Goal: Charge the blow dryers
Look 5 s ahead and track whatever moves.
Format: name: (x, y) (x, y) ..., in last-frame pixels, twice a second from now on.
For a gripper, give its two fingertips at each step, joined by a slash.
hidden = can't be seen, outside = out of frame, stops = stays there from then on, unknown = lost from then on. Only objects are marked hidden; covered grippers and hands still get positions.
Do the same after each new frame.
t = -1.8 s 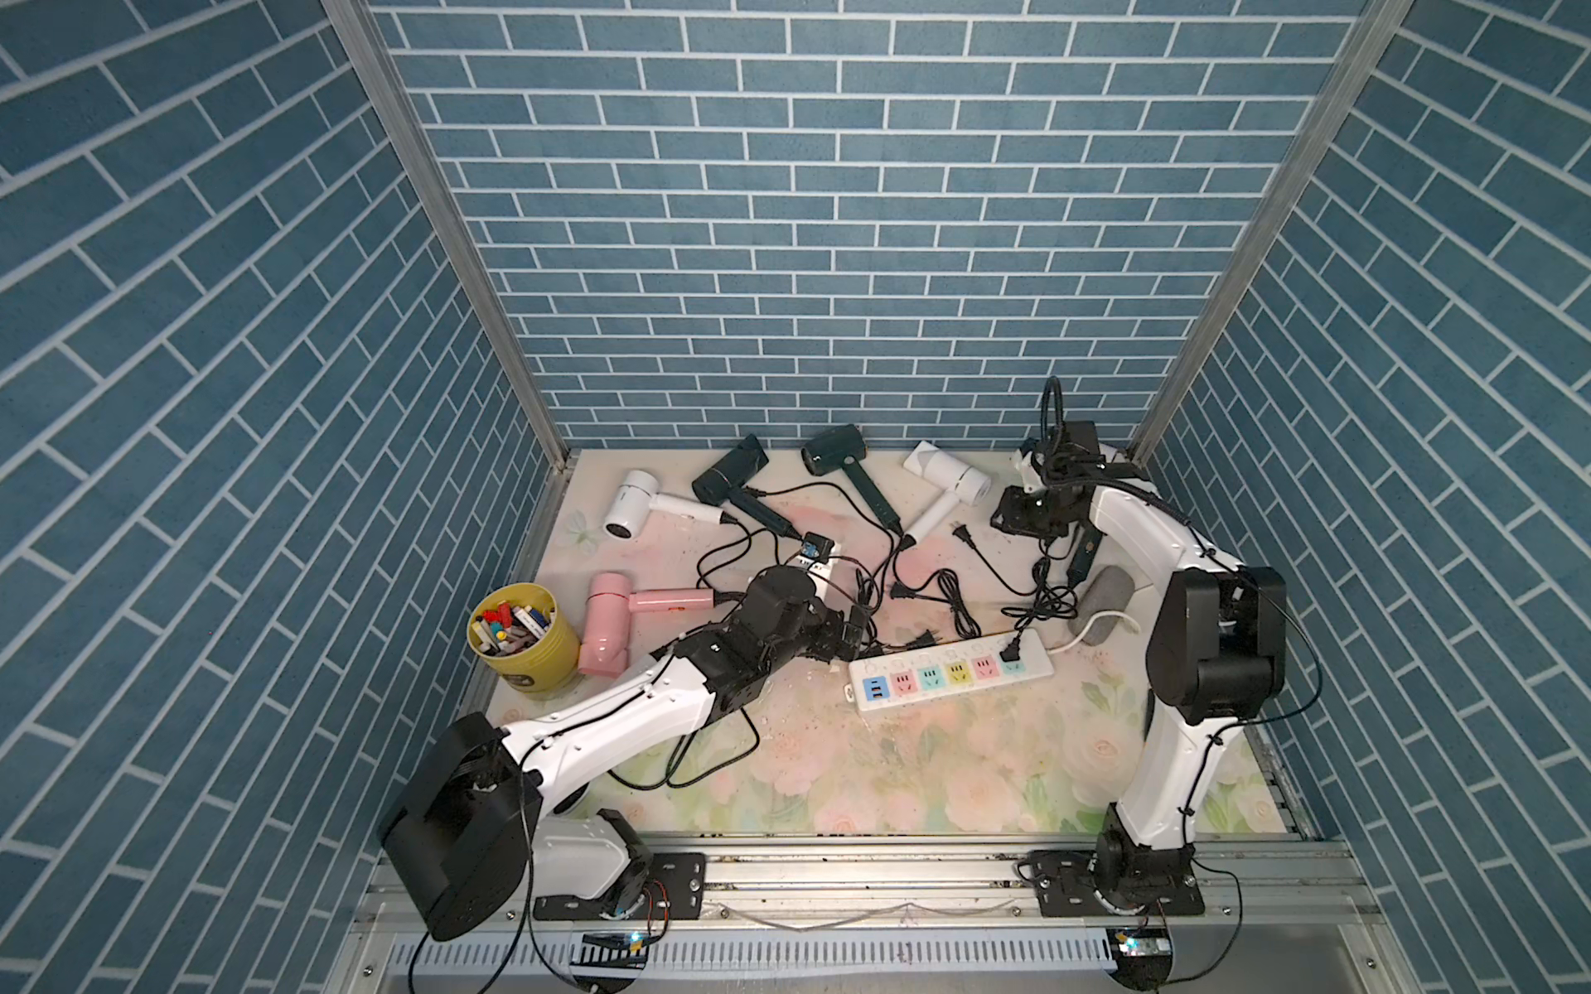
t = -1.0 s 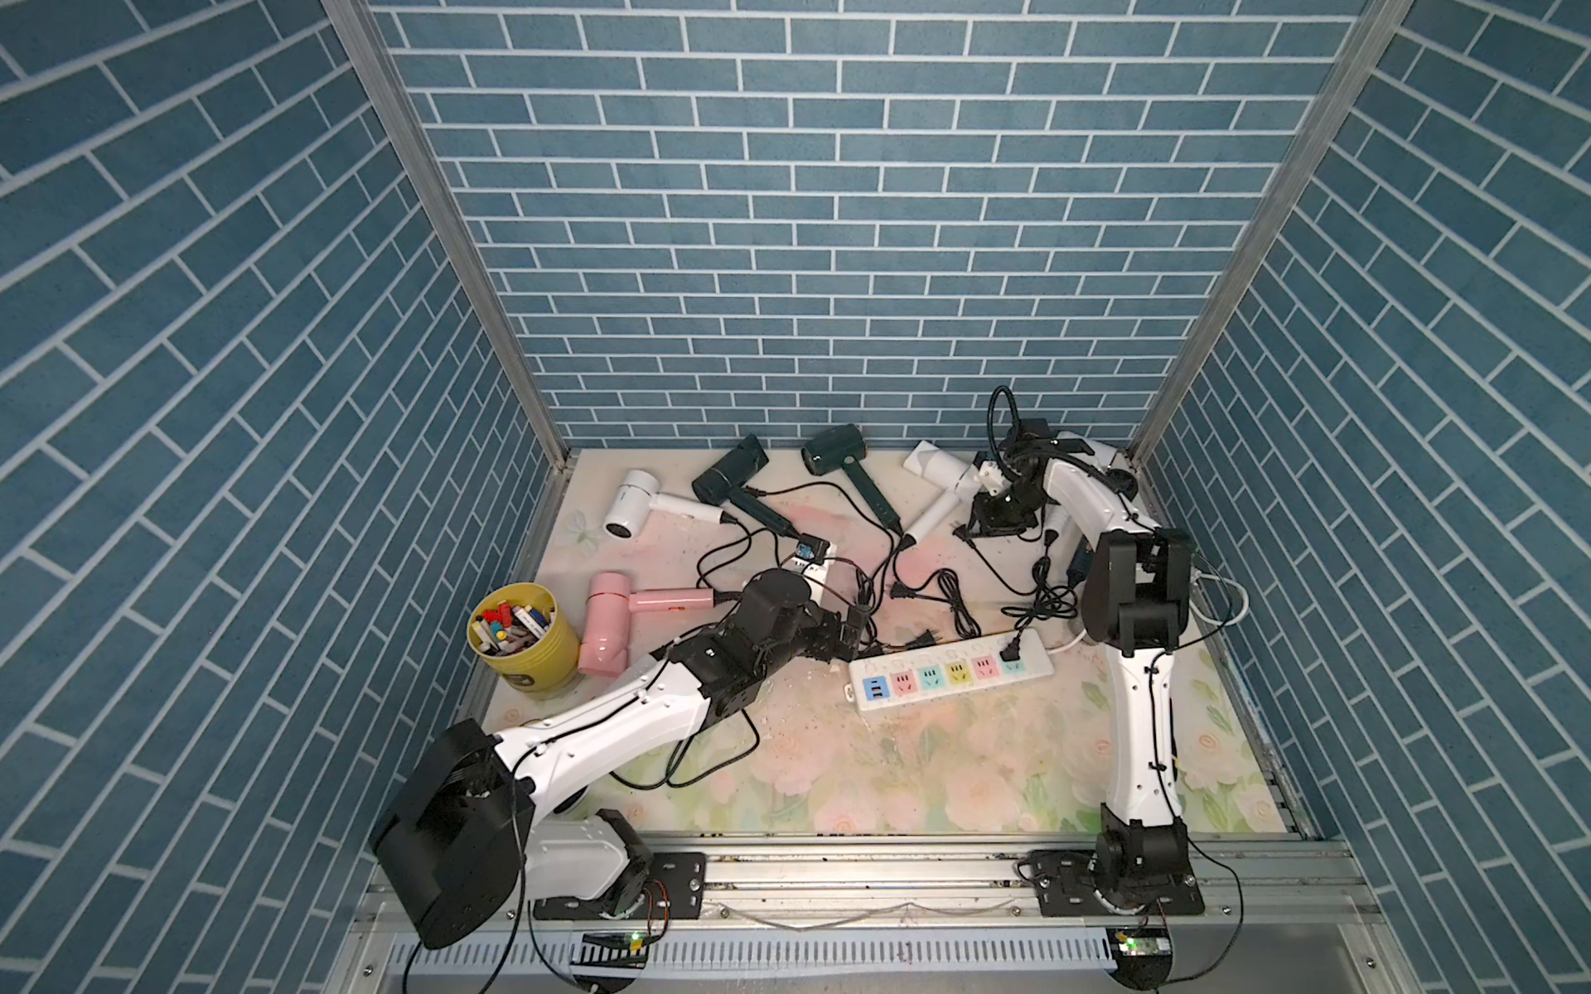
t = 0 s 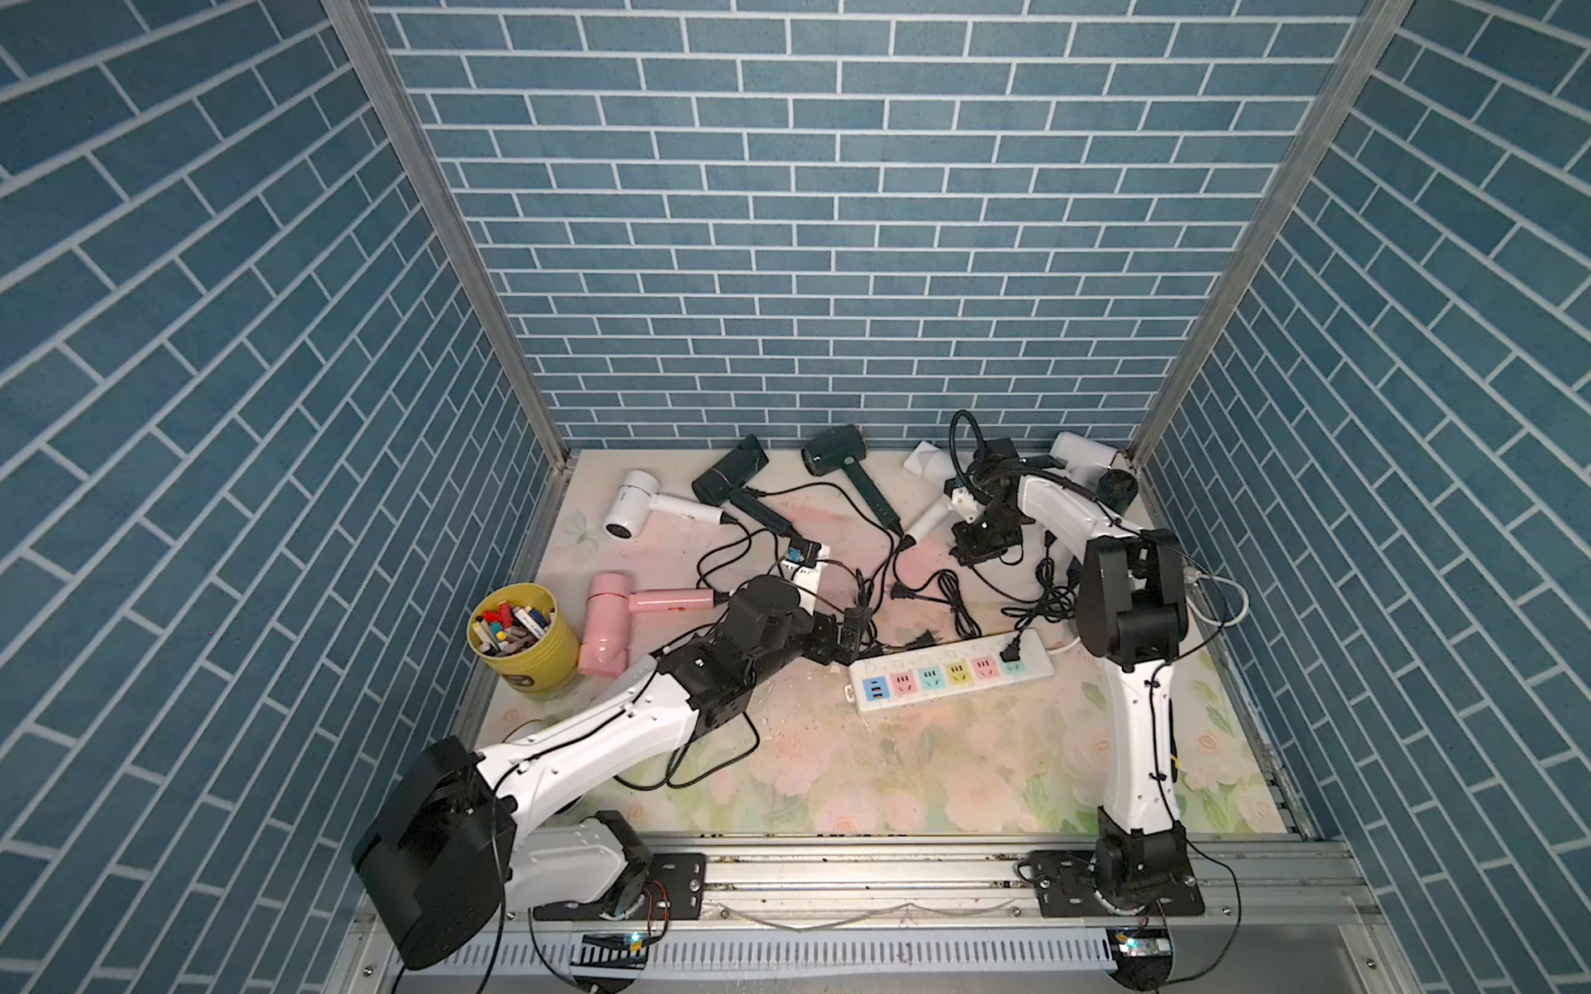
black plug: (960, 547) (935, 549) (916, 574) (905, 589) (906, 589) (912, 589) (919, 576) (928, 568) stops
left gripper: (865, 626)/(860, 651) (863, 621)/(860, 649) (886, 575)/(887, 602) (899, 553)/(904, 580) (900, 565)/(904, 589) (911, 577)/(909, 591) (923, 570)/(923, 581) (936, 563)/(936, 573) stops
right gripper: (952, 547)/(962, 557) (927, 547)/(937, 557) (913, 575)/(920, 586) (905, 591)/(910, 604) (908, 590)/(913, 604) (921, 587)/(923, 604) (950, 593)/(953, 619) (940, 585)/(935, 610) (937, 574)/(928, 597) (941, 568)/(932, 587) (942, 566)/(935, 583)

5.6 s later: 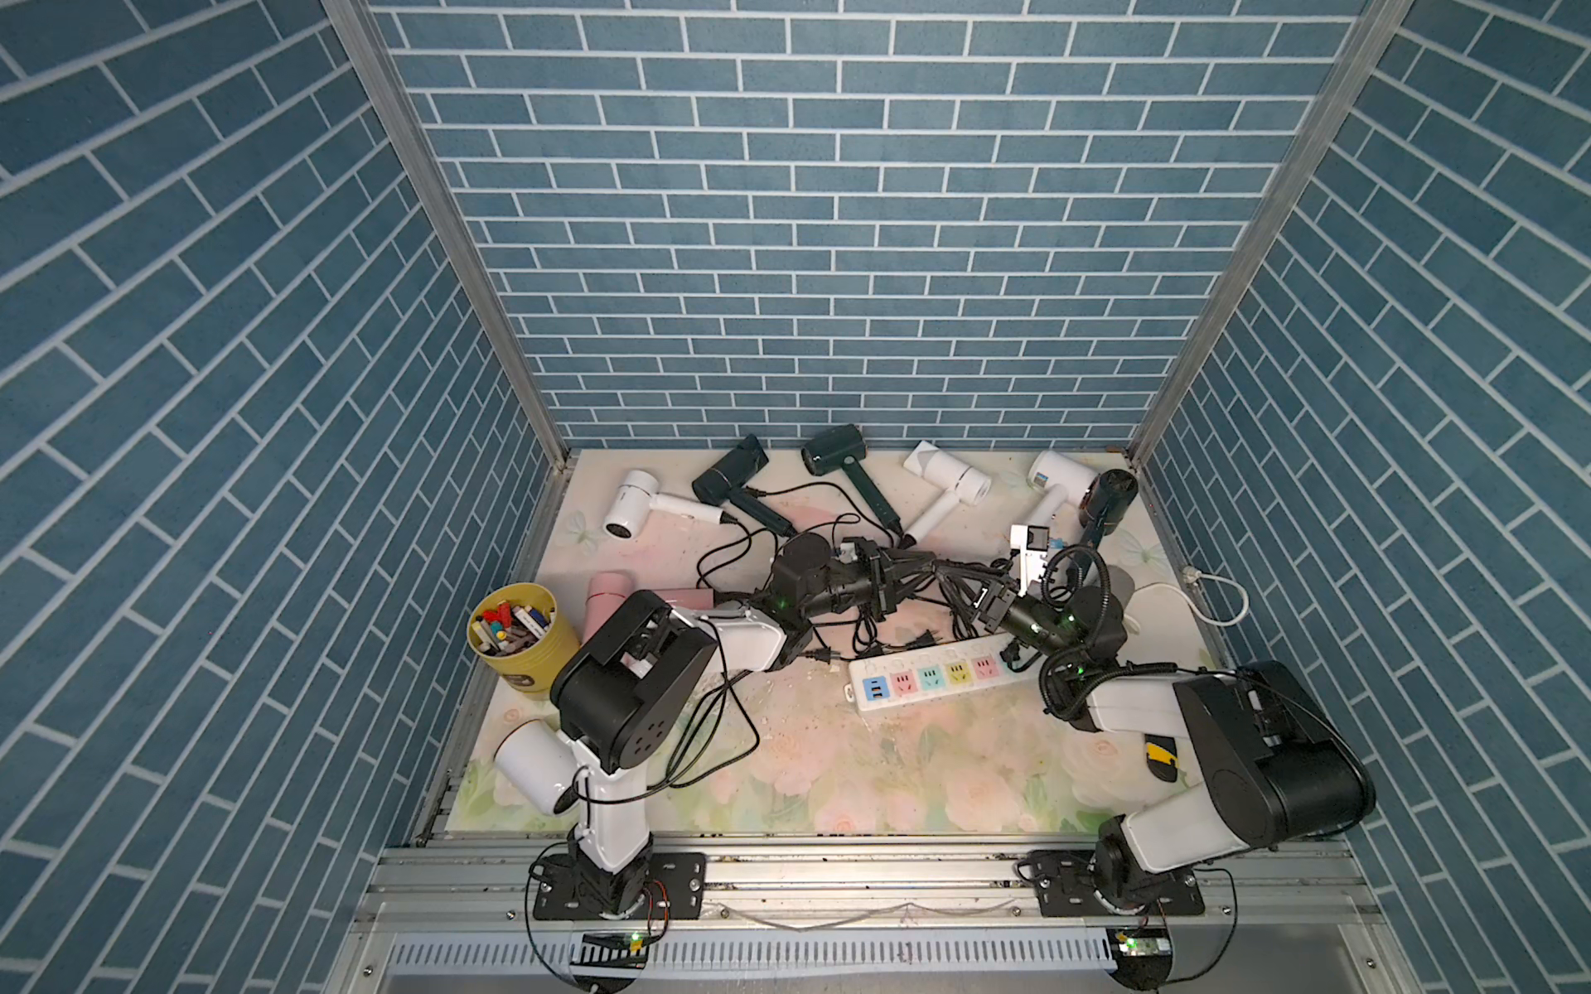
black plug: (940, 567) (948, 568) (956, 575) (964, 602) (970, 628) (972, 645) (975, 652) stops
left gripper: (937, 559)/(937, 572) (939, 555)/(939, 576) (929, 552)/(930, 579) (875, 552)/(883, 576) (826, 559)/(837, 581) (798, 586)/(803, 609) stops
right gripper: (945, 564)/(940, 579) (952, 563)/(945, 576) (958, 567)/(951, 580) (963, 594)/(957, 608) (968, 620)/(963, 635) (971, 638)/(965, 653) (975, 644)/(967, 659) stops

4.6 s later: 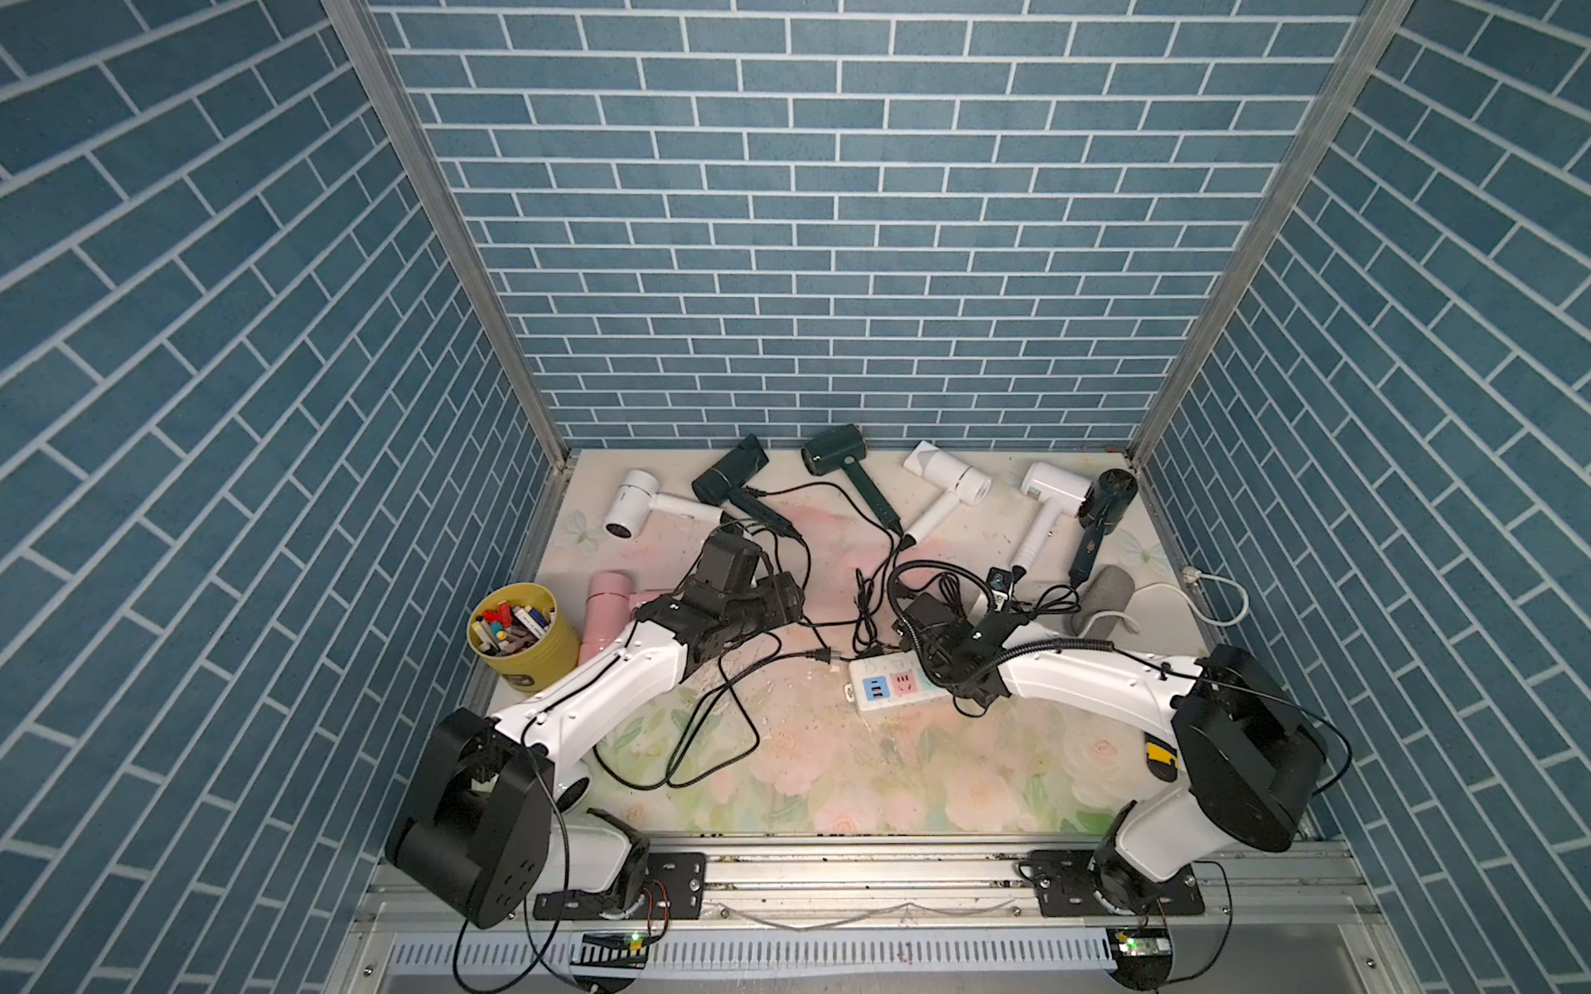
left gripper: (800, 586)/(805, 609) (800, 586)/(805, 609) (800, 586)/(805, 609) (800, 586)/(805, 609) (800, 586)/(805, 609) (800, 586)/(805, 609) (798, 589)/(802, 612) (786, 598)/(784, 624) stops
right gripper: (982, 649)/(974, 663) (982, 649)/(974, 663) (983, 650)/(976, 664) (985, 651)/(977, 666) (985, 651)/(977, 666) (984, 650)/(975, 666) (970, 638)/(961, 661) (957, 615)/(956, 646) (946, 580)/(946, 610) (909, 521)/(909, 548) (881, 488)/(884, 510)

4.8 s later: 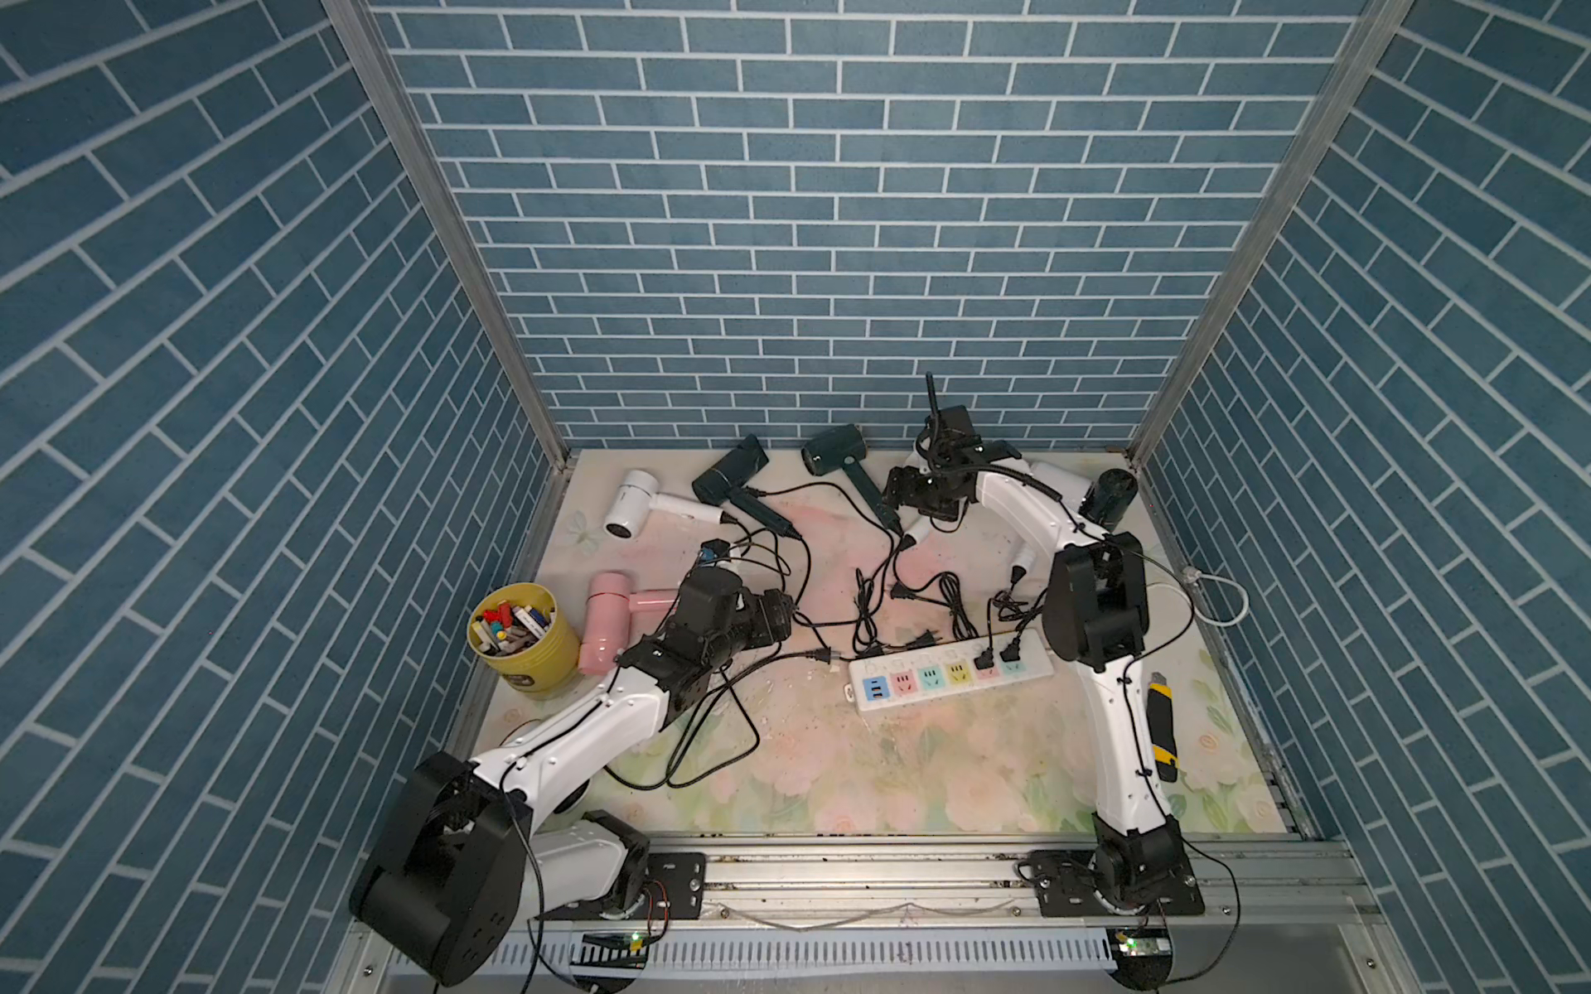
black plug: (922, 641) (922, 641) (915, 634) (908, 627) (891, 623) (863, 617) (835, 611) stops
right gripper: (890, 480)/(890, 504) (868, 499)/(875, 519) (868, 509)/(873, 531) (868, 518)/(870, 543) (860, 567)/(864, 593) (823, 579)/(830, 603) (786, 591)/(795, 614) (883, 569)/(889, 598) (895, 579)/(906, 605) (907, 589)/(922, 611) (904, 589)/(918, 608)

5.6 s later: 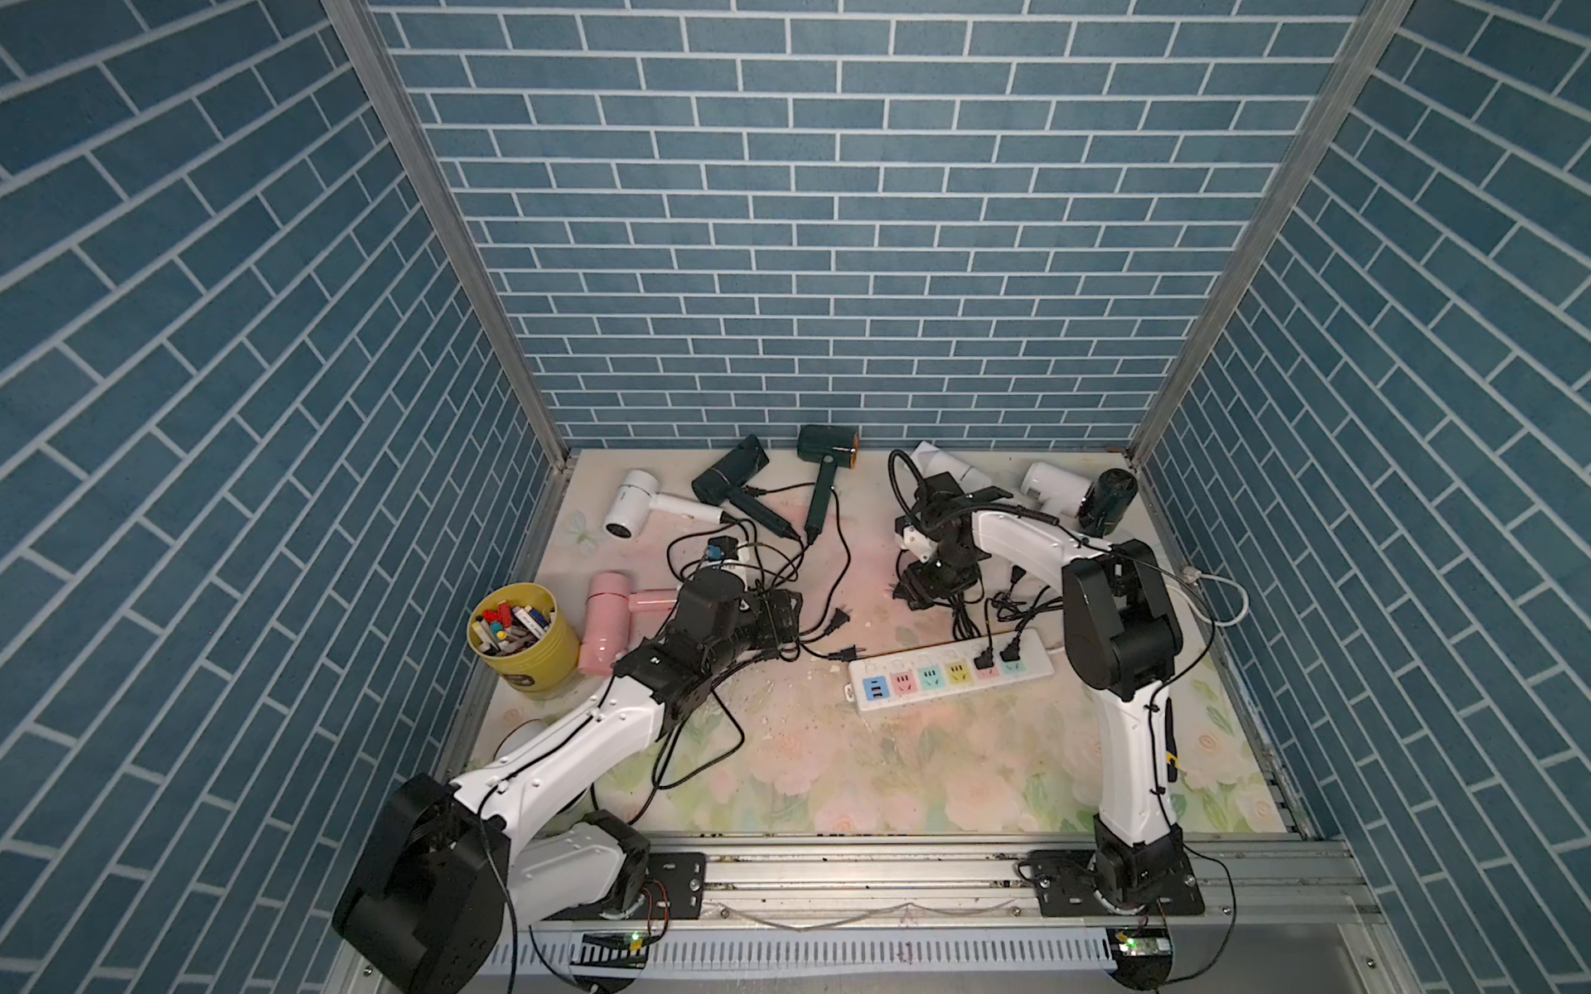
left gripper: (800, 604)/(798, 631) (805, 603)/(802, 630) (815, 601)/(813, 629) (844, 578)/(844, 602) (870, 556)/(871, 577) (880, 555)/(881, 576) (880, 569)/(878, 591) (888, 583)/(884, 598) (896, 586)/(893, 599) stops

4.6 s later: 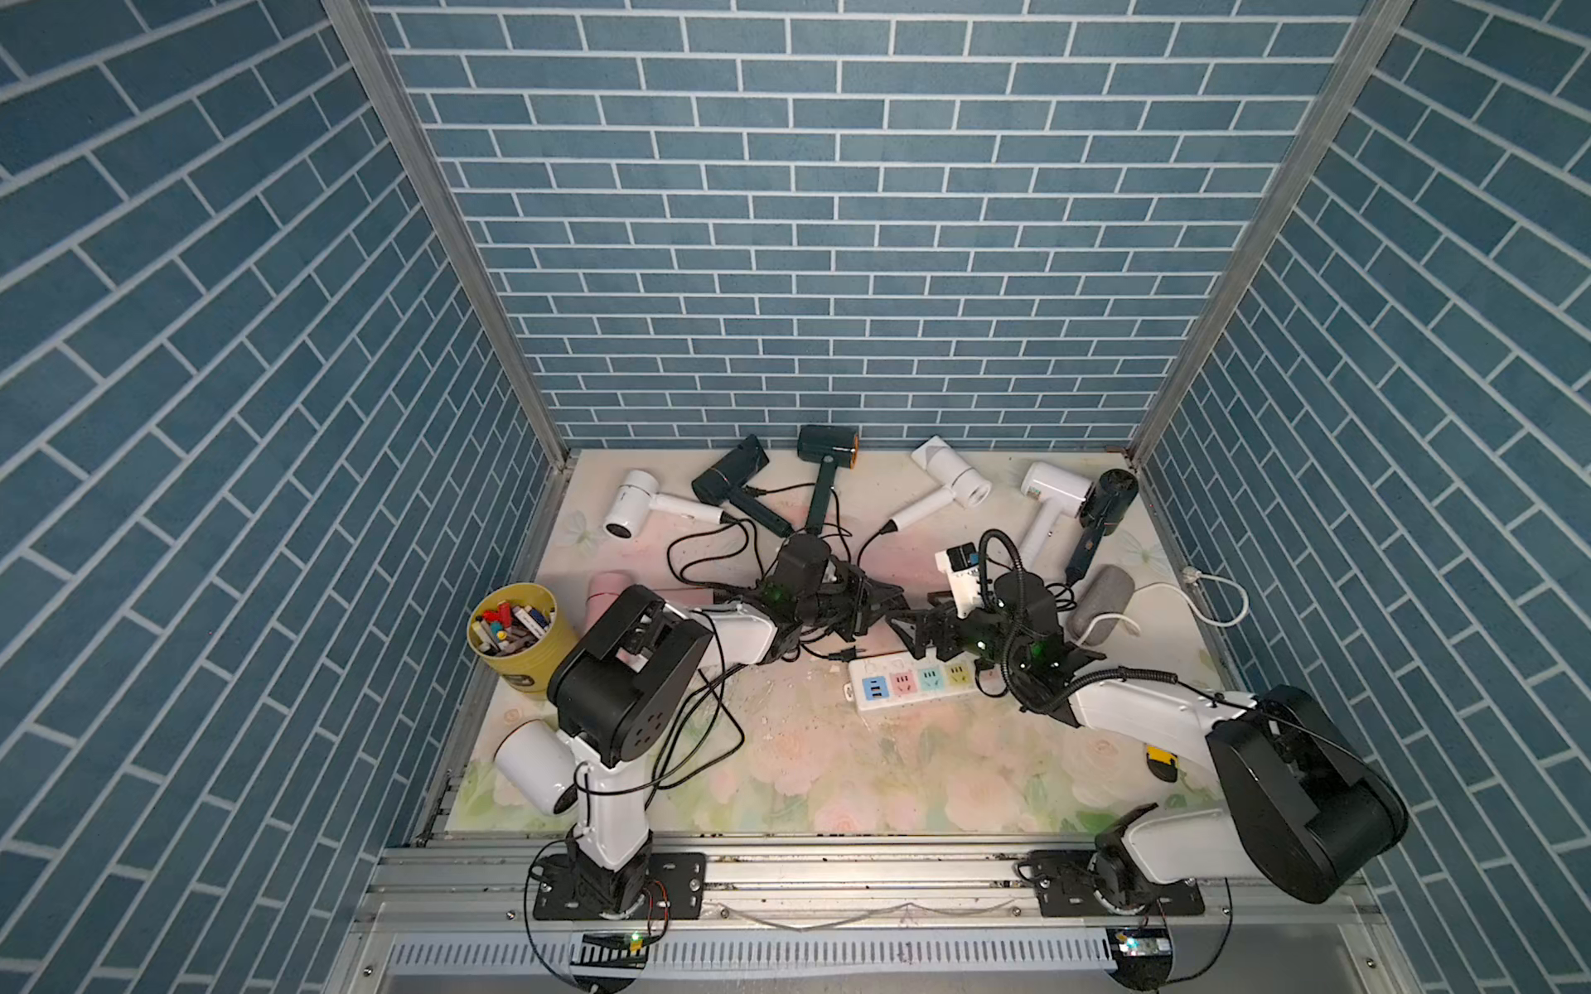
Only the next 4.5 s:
black plug: (892, 594) (895, 596) (903, 592) (931, 561) (966, 527) (986, 539) (1000, 541) (980, 560) (959, 580) (949, 608)
left gripper: (902, 589)/(900, 601) (902, 589)/(900, 601) (904, 573)/(895, 608) (901, 586)/(892, 624) (906, 633)/(902, 659) (961, 702)/(949, 732) (986, 702)/(974, 732) (931, 672)/(921, 703) (876, 642)/(867, 674) (829, 620)/(824, 649)
right gripper: (892, 606)/(900, 629) (892, 596)/(892, 611) (897, 592)/(896, 606) (924, 559)/(925, 573) (961, 522)/(967, 535) (981, 534)/(989, 546) (995, 536)/(1003, 548) (974, 556)/(983, 567) (952, 577)/(964, 585) (941, 606)/(955, 611)

